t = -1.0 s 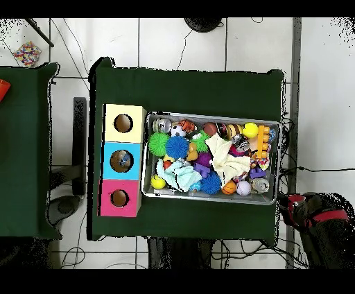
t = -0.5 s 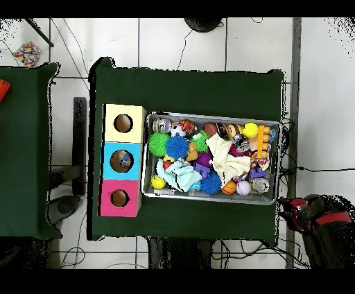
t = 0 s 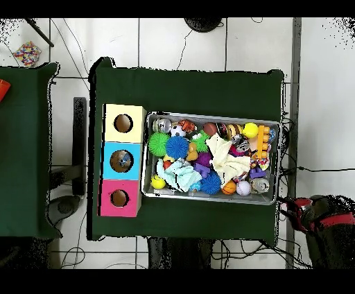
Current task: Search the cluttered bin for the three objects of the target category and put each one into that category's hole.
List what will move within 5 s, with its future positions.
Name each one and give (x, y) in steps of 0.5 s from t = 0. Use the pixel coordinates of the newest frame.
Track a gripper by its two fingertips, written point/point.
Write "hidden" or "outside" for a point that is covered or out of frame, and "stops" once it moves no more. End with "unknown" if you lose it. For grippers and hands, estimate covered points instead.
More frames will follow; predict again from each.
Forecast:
gripper: (287, 208)/(285, 199) (289, 211)/(287, 201) (285, 210)/(284, 200) (275, 203)/(273, 194) (271, 198)/(270, 188) (266, 195)/(265, 185) (260, 192)/(260, 182) (253, 190)/(255, 181) (252, 190)/(254, 180) stops

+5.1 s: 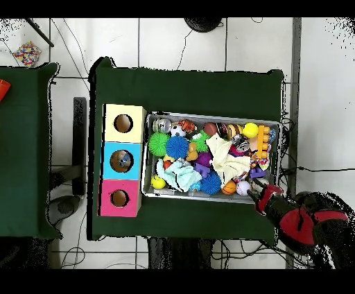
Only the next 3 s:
gripper: (249, 188)/(253, 179) (250, 184)/(255, 175) (255, 185)/(260, 176) (255, 185)/(260, 176) (253, 182)/(257, 173) (244, 178)/(245, 168) (273, 187)/(279, 177)

